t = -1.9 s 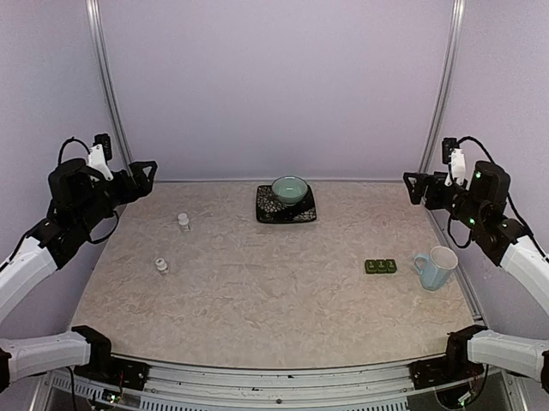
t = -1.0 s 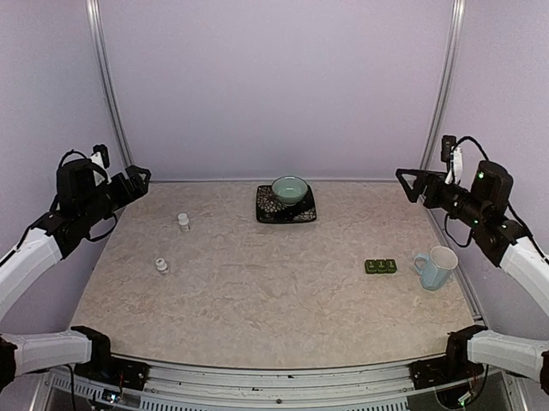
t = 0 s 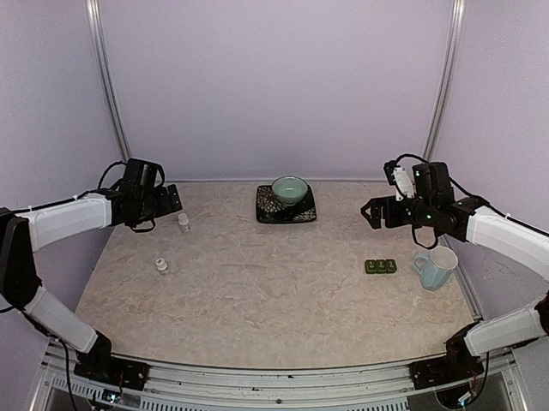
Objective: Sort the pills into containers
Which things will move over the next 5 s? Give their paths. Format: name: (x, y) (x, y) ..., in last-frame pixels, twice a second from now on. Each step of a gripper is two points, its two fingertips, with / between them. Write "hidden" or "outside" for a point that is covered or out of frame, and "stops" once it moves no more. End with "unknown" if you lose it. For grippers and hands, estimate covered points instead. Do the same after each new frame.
green pill organizer: (380, 266) (380, 266) (380, 266) hidden hidden hidden hidden hidden hidden hidden (280, 267)
robot's left gripper: (147, 210)/(177, 200) (159, 217)/(189, 209) (163, 226)/(193, 219) (179, 223)/(211, 218) (182, 225)/(214, 220) (181, 224)/(213, 220) (181, 224)/(213, 220) (181, 224)/(213, 220) (182, 227)/(215, 223) (187, 232)/(218, 229) (224, 237)/(252, 244)
robot's right gripper: (362, 211)/(390, 206) (363, 212)/(392, 207) (368, 228)/(398, 224) (364, 254)/(395, 251) (365, 262)/(397, 261) (365, 262)/(397, 262) (365, 265)/(397, 266) (347, 265)/(378, 266) (277, 269)/(309, 263) (279, 278)/(306, 259) (301, 267)/(321, 244)

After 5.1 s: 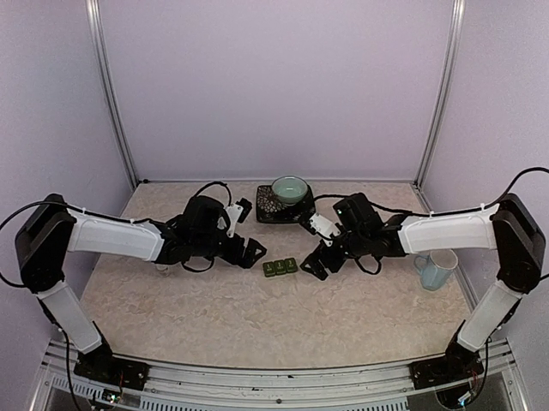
green pill organizer: (280, 267) (280, 267) (280, 267) (281, 269) (282, 271) (283, 273) (291, 272) stops
robot's left gripper: (238, 239)/(264, 252) (264, 241)/(280, 264) (275, 255)/(285, 277) (277, 258)/(284, 275) (278, 264)/(283, 276) (276, 268)/(281, 280) (287, 266)/(293, 282) (287, 261)/(293, 278) (288, 261)/(293, 278) (287, 259)/(293, 276) (283, 253)/(295, 284)
robot's right gripper: (302, 267)/(322, 244) (315, 255)/(338, 235) (318, 256)/(342, 237) (318, 259)/(342, 240) (318, 262)/(341, 244) (317, 264)/(337, 255) (304, 260)/(315, 264) (297, 268)/(305, 272) (297, 268)/(302, 273) (300, 265)/(302, 268) (301, 263)/(303, 265)

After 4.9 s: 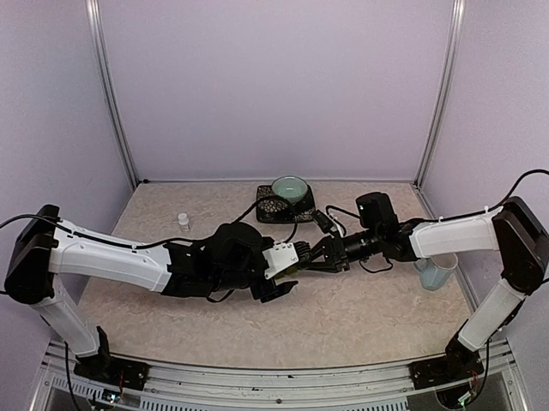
green pill organizer: (293, 269) hidden hidden hidden hidden hidden hidden hidden (298, 261) (303, 268) (305, 266)
robot's left gripper: (284, 253)/(295, 283) (286, 254)/(296, 280) (290, 255)/(298, 278) (289, 259)/(296, 279) (292, 259)/(298, 275) (291, 259)/(297, 274) (290, 258)/(296, 274) (286, 255)/(293, 270) (284, 251)/(294, 269) (284, 236)/(303, 271) (296, 245)/(311, 278)
robot's right gripper: (301, 264)/(302, 266) (299, 266)/(302, 268) (298, 268)/(302, 269) (299, 267)/(302, 269) (300, 267)/(303, 268) (300, 265)/(304, 266) (299, 263)/(303, 264) (297, 261)/(301, 262) (303, 259)/(307, 260) (311, 266)/(316, 267) (310, 264)/(314, 266)

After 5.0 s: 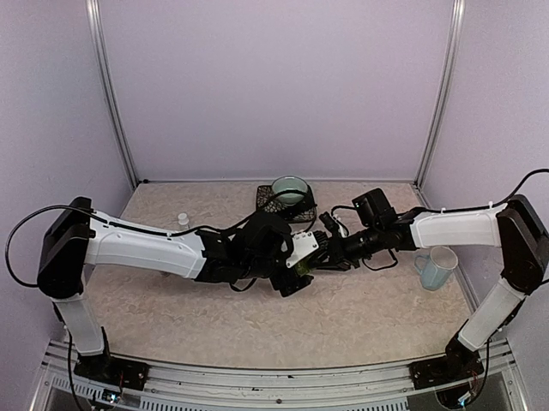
robot's left gripper: (295, 245)/(310, 278) (297, 247)/(311, 277) (298, 253)/(305, 271) (298, 256)/(304, 271) (295, 256)/(301, 269) (287, 231)/(302, 253) (295, 242)/(312, 274) (296, 248)/(312, 279) (289, 244)/(306, 271) (287, 243)/(304, 270) (282, 230)/(301, 255)

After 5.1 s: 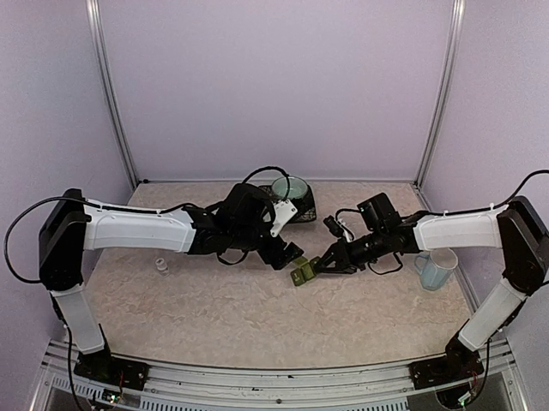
green pill organizer: (306, 271) (305, 273) (302, 269) (301, 269) (299, 267) (287, 258) (283, 256) (280, 254) stops
robot's left gripper: (281, 229)/(301, 253) (280, 227)/(300, 252) (280, 231)/(299, 255) (283, 233)/(301, 259) (265, 225)/(288, 250) (198, 199)/(233, 206) (173, 207)/(208, 205) (171, 209)/(206, 207) (164, 212)/(199, 207) (150, 235)/(181, 227) (147, 241)/(175, 230)
robot's right gripper: (316, 269)/(320, 270) (316, 272)/(320, 273) (315, 266)/(317, 266) (314, 266)/(316, 267) (312, 266)/(314, 268) (292, 251)/(295, 253) (284, 246)/(288, 249) (281, 251)/(292, 262) (292, 249)/(315, 260) (315, 227)/(342, 221) (311, 210)/(338, 203)

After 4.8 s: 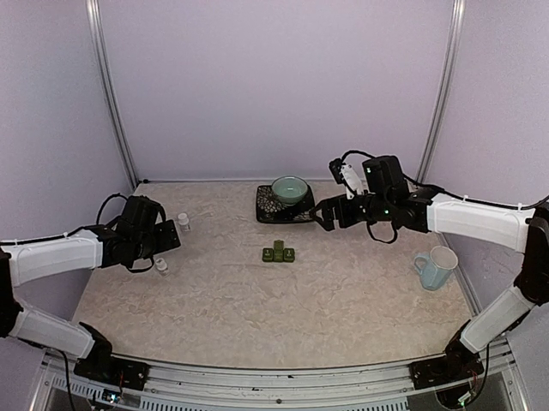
small white pill bottle: (161, 266) (161, 266) (161, 266) (161, 266) hidden hidden hidden hidden (228, 243) (258, 272) (273, 280)
robot's left gripper: (148, 242)/(176, 233) (140, 235)/(171, 222) (122, 242)/(152, 226) (132, 260)/(162, 248) (138, 269)/(165, 260) (146, 267)/(167, 261) (154, 265)/(167, 262) (160, 263)/(168, 261) (204, 231)/(211, 231) (253, 263)/(257, 269) (270, 269)/(273, 278)
robot's right gripper: (311, 214)/(337, 205) (321, 204)/(347, 199) (302, 238)/(327, 227) (314, 233)/(342, 221) (313, 249)/(339, 236) (313, 250)/(339, 237) (314, 254)/(339, 240) (309, 260)/(332, 244) (294, 291)/(296, 261) (284, 284)/(272, 257) (285, 291)/(267, 268)

